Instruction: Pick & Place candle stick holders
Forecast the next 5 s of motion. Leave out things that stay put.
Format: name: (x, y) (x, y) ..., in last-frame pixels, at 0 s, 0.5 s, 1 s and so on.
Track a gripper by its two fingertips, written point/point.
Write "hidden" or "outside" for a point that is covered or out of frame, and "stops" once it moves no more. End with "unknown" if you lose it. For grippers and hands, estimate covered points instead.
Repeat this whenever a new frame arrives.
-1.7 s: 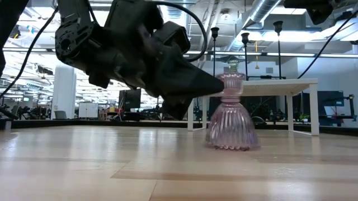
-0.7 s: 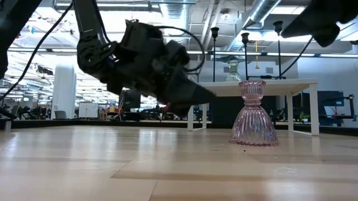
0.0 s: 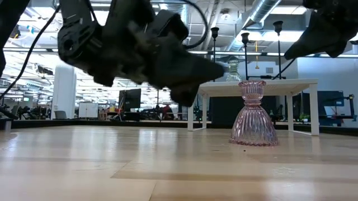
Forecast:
pink ribbed glass candlestick holder: (253, 115) (255, 115) (256, 116) (257, 116) (257, 116) (257, 116) (257, 116) (257, 116) (257, 116) (259, 116) (261, 116)
left gripper: (224, 70)/(220, 73) (235, 83)/(232, 85) (246, 96)/(243, 98) (258, 109)/(255, 111) (209, 94)/(206, 95) (183, 87)/(180, 88) (179, 86)/(176, 87) stops
right gripper: (285, 56)/(288, 58) (282, 53)/(285, 55) (280, 50)/(283, 52) (278, 47)/(281, 49) (265, 65)/(270, 65) (259, 87)/(273, 81) (255, 92)/(271, 86) (252, 94)/(266, 90) (249, 95)/(262, 93) (251, 96)/(259, 94) (252, 96)/(256, 94)

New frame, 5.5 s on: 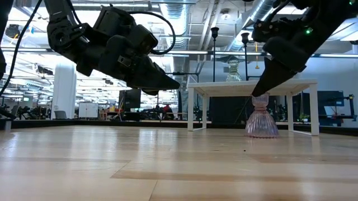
pink ribbed glass candlestick holder: (261, 116) (265, 112) (265, 111) (266, 116) (266, 116) (268, 115) (269, 101) (269, 61) (268, 49) (265, 55) (264, 61)
right gripper: (253, 95)/(257, 94) (259, 85)/(264, 85) (259, 76)/(262, 77) (267, 82)/(264, 78) (268, 89)/(267, 81) (265, 96)/(266, 90) (271, 83)/(270, 78) (271, 43)/(271, 39) (269, 32)/(269, 28) (265, 39)/(266, 37) (262, 47)/(264, 46)

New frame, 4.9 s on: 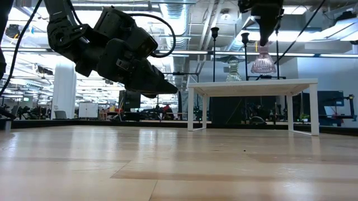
pink ribbed glass candlestick holder: (263, 59) (264, 67) (264, 70) stops
left gripper: (177, 90)/(175, 91) (177, 90)/(175, 91) (177, 90)/(175, 91) (177, 90)/(174, 91) (177, 91)/(174, 92) (176, 91)/(173, 92) (176, 91)/(173, 92) (176, 91)/(173, 92) (174, 93)/(169, 88) (172, 96)/(164, 85) (171, 97)/(161, 83)
right gripper: (262, 45)/(264, 44) (262, 56)/(264, 55) (261, 61)/(263, 60) (260, 62)/(263, 60) (259, 62)/(262, 59) (257, 63)/(262, 59) (254, 52)/(254, 49) (250, 42)/(247, 39) (264, 40)/(263, 37) (278, 37)/(279, 36) (285, 40)/(288, 39)

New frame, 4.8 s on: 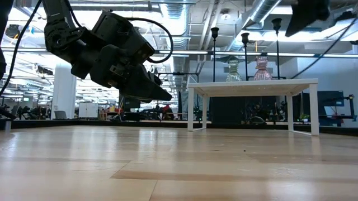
pink ribbed glass candlestick holder: (262, 70) (262, 70) (262, 70) (262, 70) (262, 70) (262, 70) (262, 70) (262, 70) (256, 70) stops
left gripper: (171, 97)/(161, 83) (172, 97)/(161, 82) (172, 97)/(162, 82) (173, 97)/(162, 82) (173, 97)/(162, 82) (173, 97)/(162, 82) (173, 97)/(162, 82) (173, 97)/(162, 82) (173, 97)/(162, 82) (150, 74)/(142, 65) (128, 51)/(122, 47)
right gripper: (286, 36)/(289, 35) (282, 46)/(285, 45) (278, 56)/(281, 56) (275, 65)/(278, 65) (273, 67)/(276, 67) (272, 78)/(275, 77) (272, 78)/(275, 77) (270, 75)/(274, 74) (267, 70)/(270, 71) (278, 47)/(281, 48) (290, 24)/(293, 25)

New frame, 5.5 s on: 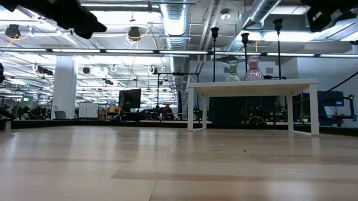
left gripper: (106, 28)/(102, 30) (91, 28)/(87, 30) (87, 30)/(84, 31) (88, 29)/(85, 30) (90, 28)/(86, 29) (91, 25)/(88, 27) (91, 25)/(88, 26) (92, 25)/(88, 26) (89, 33)/(88, 36) (83, 53)/(86, 60) (84, 67)/(88, 70)
right gripper: (301, 1)/(304, 2) (309, 0)/(312, 1) (308, 0)/(311, 1) (303, 0)/(307, 1) (292, 4)/(296, 6) (293, 3)/(297, 5) (287, 26)/(290, 27) (282, 50)/(286, 51) (284, 59)/(287, 60) stops

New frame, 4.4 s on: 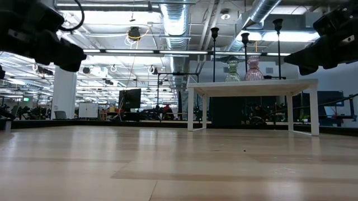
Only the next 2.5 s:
left gripper: (83, 51)/(86, 57) (84, 63)/(88, 70) (84, 83)/(86, 71) (82, 94)/(86, 77) stops

